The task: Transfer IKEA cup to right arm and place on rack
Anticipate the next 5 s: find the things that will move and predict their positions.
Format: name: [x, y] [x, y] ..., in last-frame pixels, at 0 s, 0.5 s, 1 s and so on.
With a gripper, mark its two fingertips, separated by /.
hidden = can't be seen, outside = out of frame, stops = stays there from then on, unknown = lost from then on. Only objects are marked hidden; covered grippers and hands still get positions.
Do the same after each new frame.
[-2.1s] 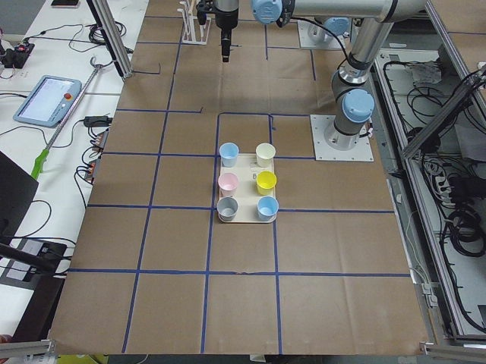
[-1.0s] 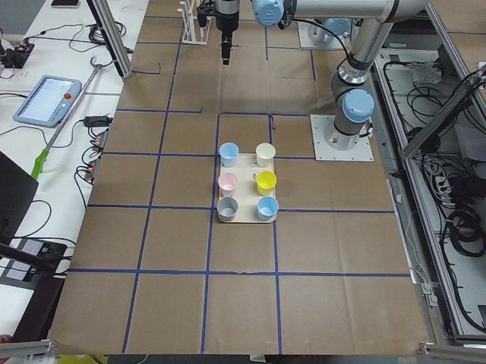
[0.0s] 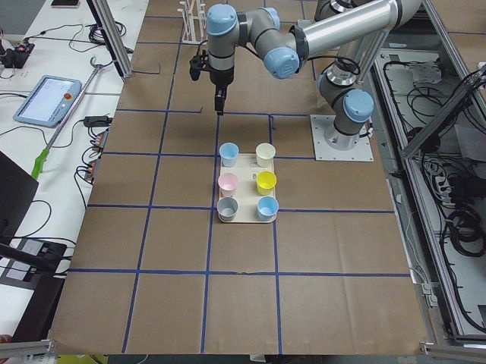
light blue cup: [229, 154] [229, 154] [229, 154] [229, 154] [229, 154] [229, 154] [229, 154] [221, 151] [209, 131] [198, 106] [187, 81]
robot's left gripper: [221, 116]/[224, 98] [227, 137]/[229, 119] [229, 139]/[231, 121] [232, 146]/[234, 129] [233, 153]/[235, 135] [233, 152]/[234, 140] [232, 148]/[232, 146] [223, 143]/[223, 143] [211, 121]/[211, 120] [199, 94]/[199, 93] [189, 71]/[189, 71]
robot's right gripper: outside outside outside [229, 3]/[235, 2] [224, 2]/[232, 6] [220, 0]/[230, 8] [223, 9]/[232, 20] [222, 13]/[231, 25] [222, 15]/[231, 27] stops

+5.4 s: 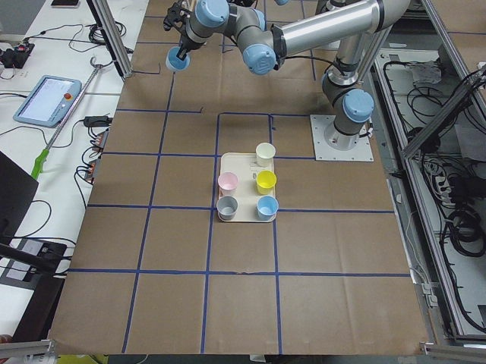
light blue cup: [177, 59] [182, 53] [187, 47] [192, 42] [197, 37] [201, 33] [204, 30] stops
robot's left gripper: [182, 53]/[183, 53] [188, 46]/[188, 46] [196, 46]/[197, 45] [202, 38]/[203, 38] [207, 32]/[208, 31] [210, 29]/[211, 28] stops
robot's right gripper: [223, 17]/[232, 29] [222, 17]/[231, 29] [221, 15]/[230, 27] [222, 15]/[231, 27] [223, 19]/[232, 30] [217, 18]/[227, 30] [209, 18]/[221, 32] [203, 21]/[215, 35] [202, 23]/[214, 37] [200, 26]/[212, 40] [200, 27]/[211, 40]

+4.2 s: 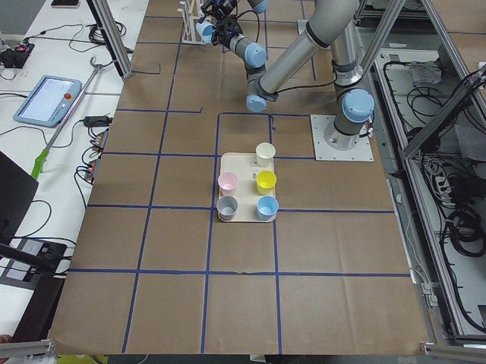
light blue cup: [205, 30] [205, 30] [205, 30] [205, 30] [205, 29] [200, 23] [193, 15] [184, 4] hidden hidden hidden
robot's left gripper: [214, 28]/[214, 28] [214, 28]/[214, 27] [214, 27]/[214, 27] [213, 27]/[214, 26] [207, 32]/[218, 23] [200, 46]/[214, 33] [190, 62]/[202, 47] [165, 71]/[173, 52] [168, 84]/[171, 65] [195, 86]/[194, 69] [218, 72]/[218, 56]
robot's right gripper: [201, 25]/[213, 38] [200, 27]/[212, 40] [200, 29]/[210, 39] [200, 29]/[209, 39] [200, 28]/[209, 39] [196, 23]/[204, 34] [188, 11]/[193, 17] outside outside outside outside

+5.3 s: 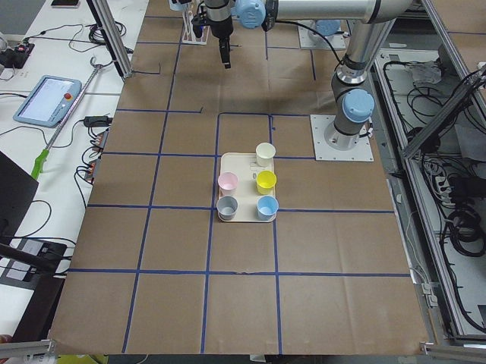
light blue cup: [176, 2] [178, 6] [180, 12] [181, 17] stops
cream cup: [265, 154] [265, 154] [265, 154] [265, 154] [265, 154] [265, 154] [265, 154] [265, 155] [264, 155] [262, 156] [252, 151]
robot's left gripper: [228, 69]/[228, 53] [230, 72]/[231, 56] [234, 86]/[235, 70] [253, 116]/[253, 98] [269, 131]/[268, 113] [270, 142]/[268, 124] [268, 148]/[267, 130] [267, 153]/[266, 136] [268, 154]/[267, 140] [268, 151]/[268, 149] [257, 145]/[257, 145]
robot's right gripper: [174, 1]/outside [176, 6]/[178, 1] [177, 10]/[180, 2] [176, 6]/outside outside outside [179, 1]/[182, 8] outside/[184, 9] stops

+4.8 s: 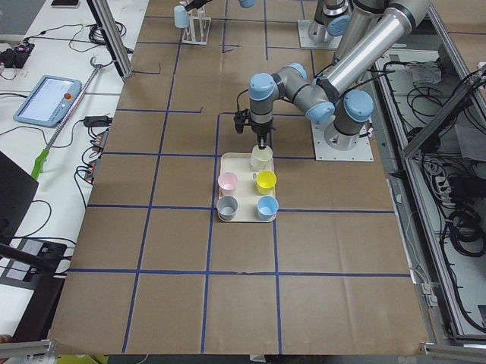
cream cup: [261, 157] [234, 139] [207, 119] [181, 89] [176, 71] [181, 56] [190, 46] [197, 38] [200, 34] [203, 30] [204, 29]
robot's left gripper: [262, 149]/[262, 148] [242, 132]/[242, 131] [209, 113]/[209, 112] [183, 82]/[183, 81] [182, 62]/[182, 61] [192, 53]/[192, 53] [200, 44]/[200, 44] [207, 36]/[207, 36] [212, 31]/[212, 30] stops
robot's right gripper: outside/[187, 10] outside/[187, 11] outside/[187, 11] outside/[191, 10] outside/[202, 10] outside/[204, 10] outside/[205, 13] [197, 1]/[205, 19] [196, 10]/[206, 27] stops

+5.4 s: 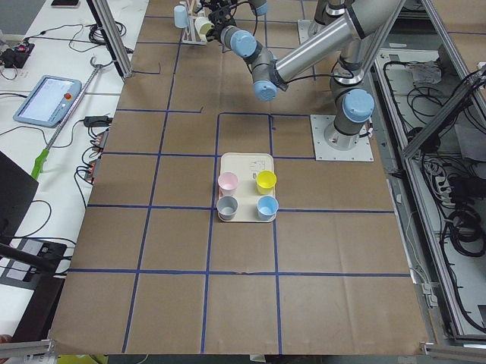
cream cup: [204, 28] [204, 28] [204, 28] [204, 28] [204, 28] [204, 28] [202, 26] [194, 15] [188, 2] hidden hidden
robot's left gripper: [214, 28]/[214, 28] [213, 28]/[214, 27] [213, 28]/[214, 27] [213, 27]/[214, 27] [213, 27]/[214, 26] [210, 28]/[217, 25] [200, 38]/[216, 28] [191, 52]/[207, 39] [185, 81]/[195, 64] [191, 97]/[197, 81] [209, 89]/[211, 73]
robot's right gripper: [196, 15]/[206, 31] [196, 19]/[206, 35] [195, 21]/[205, 37] [195, 22]/[204, 37] [195, 26]/[202, 37] [195, 26]/[202, 38] [191, 22]/[198, 34] [183, 8]/[189, 20] outside/[181, 1] outside outside

